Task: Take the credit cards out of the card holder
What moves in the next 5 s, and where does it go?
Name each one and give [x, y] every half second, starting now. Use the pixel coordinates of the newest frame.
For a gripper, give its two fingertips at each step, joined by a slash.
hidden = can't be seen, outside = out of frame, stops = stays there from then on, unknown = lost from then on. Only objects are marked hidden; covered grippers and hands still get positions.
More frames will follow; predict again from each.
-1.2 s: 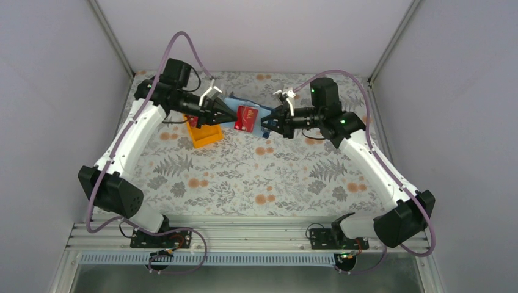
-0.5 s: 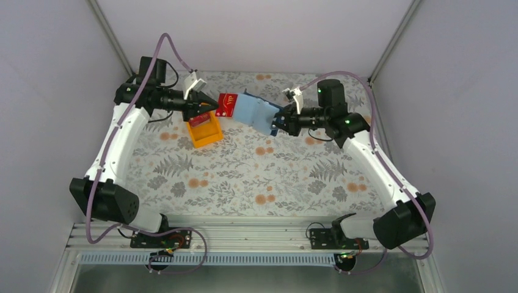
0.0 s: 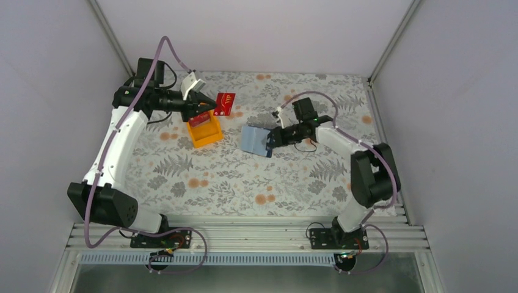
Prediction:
red credit card: [224, 104] [224, 104] [227, 113] [242, 131] [244, 135] [258, 128] hidden hidden hidden hidden hidden
blue card holder: [257, 141] [266, 150] stops
robot's left gripper: [216, 104]/[216, 105] [215, 105]/[216, 105] [219, 114]/[219, 114] [235, 130]/[235, 131] [237, 133]/[237, 134] [232, 114]/[238, 130] [263, 100]/[268, 127] [263, 117]/[261, 131] [265, 117]/[265, 118] [229, 112]/[229, 112] [197, 108]/[197, 109]
robot's right gripper: [263, 142]/[264, 142] [303, 127]/[325, 133] [280, 99]/[295, 90] [249, 123]/[253, 110] [248, 126]/[248, 125] [264, 118]/[264, 118] [270, 117]/[270, 117] [270, 118]/[271, 118] [271, 115]/[271, 116] [276, 98]/[283, 117] [280, 100]/[292, 111]

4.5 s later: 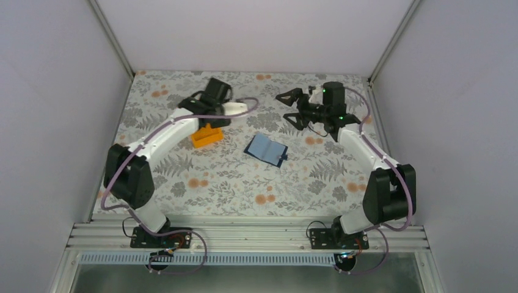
robot's left gripper: [225, 111]/[225, 112] [197, 108]/[198, 109] [201, 113]/[201, 114] [198, 110]/[199, 111] [198, 111]/[199, 114] [197, 104]/[202, 121] [182, 72]/[200, 93] [170, 91]/[193, 105] [127, 118]/[154, 115] [149, 125]/[175, 124] [156, 125]/[182, 126]
robot's right gripper: [277, 97]/[284, 116] [280, 101]/[292, 111] [279, 103]/[291, 112] [279, 104]/[289, 113] [279, 104]/[289, 113] [280, 104]/[290, 113] [289, 102]/[301, 110] [288, 128]/[305, 135] [327, 122]/[348, 130] [330, 132]/[353, 138] [323, 129]/[346, 130]

